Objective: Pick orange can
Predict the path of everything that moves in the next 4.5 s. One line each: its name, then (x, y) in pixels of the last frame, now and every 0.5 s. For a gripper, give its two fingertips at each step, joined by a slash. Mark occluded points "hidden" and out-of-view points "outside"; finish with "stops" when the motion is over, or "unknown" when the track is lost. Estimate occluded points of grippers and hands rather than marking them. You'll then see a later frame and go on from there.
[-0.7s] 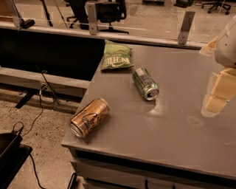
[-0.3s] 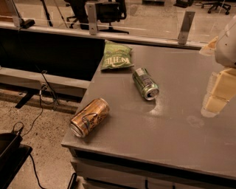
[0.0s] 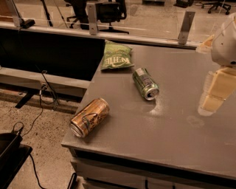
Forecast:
orange can: (90, 117) (90, 117) (90, 117) (90, 117) (90, 117) (90, 118) (93, 120) (93, 121) (94, 122) (97, 114)
robot gripper: (204, 113)/(197, 51) (178, 114)/(161, 49) (156, 119)/(129, 59) (138, 126)/(99, 75) (126, 131)/(81, 87) (114, 135)/(75, 99) (98, 137)/(77, 117) (96, 138)/(78, 119) (94, 139)/(80, 121) (96, 131)/(81, 114)

